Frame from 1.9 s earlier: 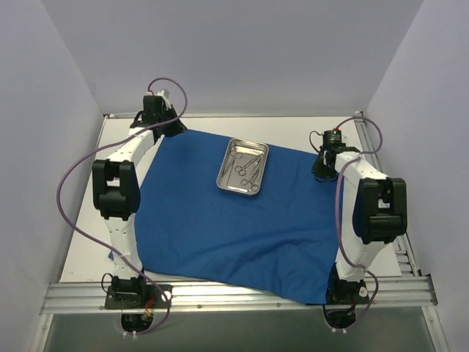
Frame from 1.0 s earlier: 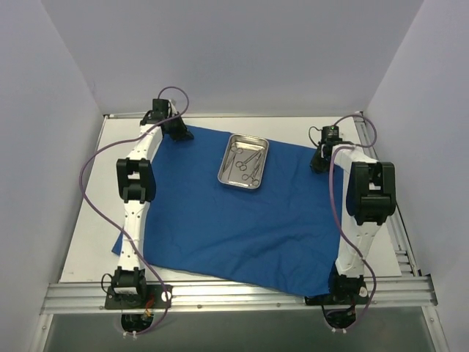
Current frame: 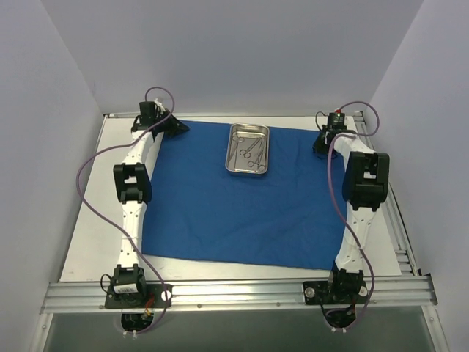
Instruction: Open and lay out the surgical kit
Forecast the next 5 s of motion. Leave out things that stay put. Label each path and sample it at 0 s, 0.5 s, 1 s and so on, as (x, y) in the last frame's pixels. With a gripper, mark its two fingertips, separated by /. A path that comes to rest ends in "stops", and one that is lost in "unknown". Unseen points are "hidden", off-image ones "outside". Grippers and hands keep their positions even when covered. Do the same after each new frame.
left gripper: (189, 128)/(187, 131) (189, 130)/(187, 132) (190, 132)/(188, 134) (187, 144)/(185, 146) (187, 149)/(185, 152) (190, 130)/(188, 132) (199, 146)/(197, 149) (214, 162)/(212, 165) (217, 161)/(215, 164) (217, 158)/(215, 161) (210, 156)/(208, 159)
right gripper: (314, 149)/(316, 151) (304, 151)/(307, 154) (295, 154)/(298, 156) (288, 185)/(291, 187) (293, 207)/(295, 210) (275, 208)/(277, 210) (270, 225)/(273, 227) (259, 184)/(264, 187) (260, 147)/(267, 150) (268, 149)/(272, 149) (266, 149)/(270, 150)

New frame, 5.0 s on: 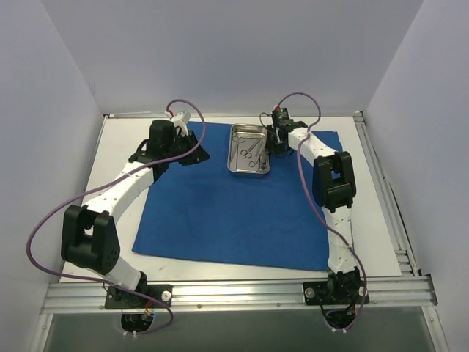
steel instrument tray: (249, 149) (235, 160) (209, 188) (197, 201) (196, 202) (194, 205) (193, 208) stops
slim steel scissors: (236, 148) (221, 158) (194, 186) (181, 199) (180, 202) (178, 206) (177, 209) stops
steel surgical scissors: (251, 149) (236, 159) (209, 184) (197, 197) (196, 198) (194, 201) (192, 203) stops
steel ring-handled forceps: (259, 157) (244, 168) (220, 194) (210, 205) (208, 207) (207, 208) stops
left gripper: (210, 156)/(207, 159) (194, 133)/(205, 153) (173, 125)/(190, 150) (160, 124)/(180, 150) (152, 125)/(176, 150) (145, 125)/(170, 150) (138, 127)/(163, 151) (128, 131)/(156, 153) (123, 134)/(152, 155) (126, 134)/(154, 156) (148, 144)/(165, 164)
right gripper: (266, 149)/(270, 150) (252, 159)/(256, 159) (227, 182)/(230, 183) (215, 194)/(218, 194) (213, 196)/(217, 195) (211, 198)/(215, 196) (209, 197)/(214, 196) (207, 193)/(215, 190) (203, 192)/(214, 188) (195, 200)/(207, 196) (207, 194)/(219, 191)

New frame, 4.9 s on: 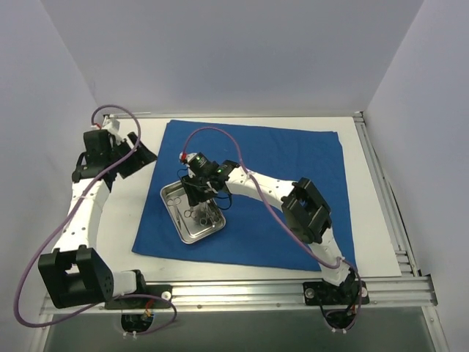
left gripper: (133, 132)/(157, 158) (190, 178)/(187, 180) (196, 196)/(191, 198) (197, 201)/(191, 202) (197, 203)/(190, 204) (195, 205)/(188, 206) (195, 209)/(188, 211) (196, 213)/(189, 214) stops
right gripper: (191, 206)/(204, 202) (251, 161)/(260, 163) (270, 168)/(279, 171) (273, 171)/(281, 173) (273, 171)/(281, 173) (271, 172)/(280, 174) (269, 172)/(278, 174) (268, 174)/(277, 176) stops

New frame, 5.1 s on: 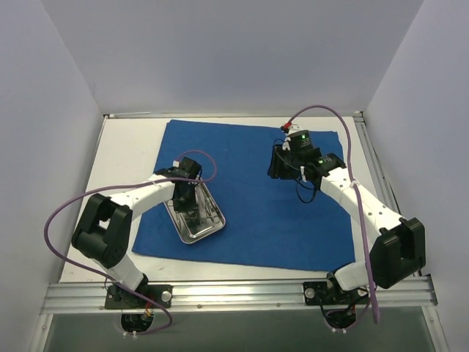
left gripper: (193, 213)/(189, 214) (195, 208)/(181, 210) (194, 203)/(176, 205) (187, 198)/(175, 199) (183, 199)/(174, 200) (181, 204)/(172, 204) (182, 203)/(176, 204) (183, 202)/(179, 202) (187, 200)/(181, 201) (191, 205)/(184, 206) (192, 203)/(186, 204)
right gripper: (267, 176)/(276, 178) (254, 179)/(263, 181) (246, 181)/(255, 183) (248, 181)/(257, 183) stops

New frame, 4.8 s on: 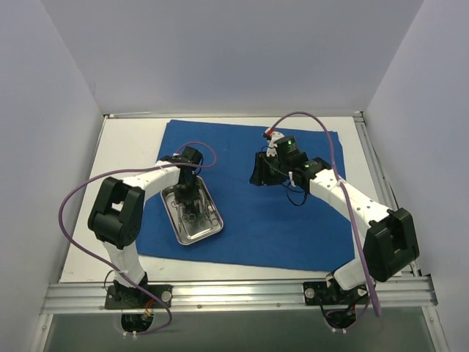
left gripper: (193, 205)/(186, 206) (192, 201)/(187, 202) (189, 198)/(183, 199) (193, 209)/(186, 209) (197, 214)/(190, 215) (196, 216)/(190, 216) (193, 213)/(188, 214) (193, 215)/(188, 216) (192, 215)/(189, 216) (185, 211)/(182, 212) (185, 211)/(182, 211)
right gripper: (250, 183)/(259, 185) (249, 183)/(258, 185) (246, 183)/(255, 186) (244, 183)/(253, 186) (244, 183)/(253, 186) (244, 183)/(253, 186) (245, 183)/(254, 186) (245, 184)/(254, 186) (245, 184)/(254, 186) (242, 180)/(251, 183) (220, 181)/(230, 183)

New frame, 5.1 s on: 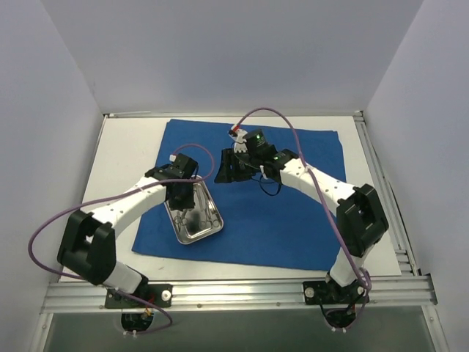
steel surgical scissors: (183, 210) (184, 212) (184, 212) (187, 212) (189, 212) (189, 212) (189, 212) (189, 212) (188, 211) (187, 207) (191, 202)
left gripper: (185, 210)/(182, 211) (185, 210)/(182, 210) (188, 208)/(183, 208) (187, 206)/(182, 206) (183, 199)/(178, 199) (186, 210)/(177, 211) (188, 217)/(179, 219) (189, 219)/(182, 220) (186, 217)/(183, 218) (184, 213)/(181, 214) (187, 210)/(184, 212)
right gripper: (215, 181)/(224, 183) (230, 180)/(239, 182) (232, 180)/(241, 181) (231, 179)/(240, 181) (222, 180)/(232, 181) (221, 179)/(230, 181) (222, 180)/(232, 182) (223, 182)/(233, 183) (223, 180)/(232, 181) (208, 178)/(218, 179) (190, 186)/(201, 187)

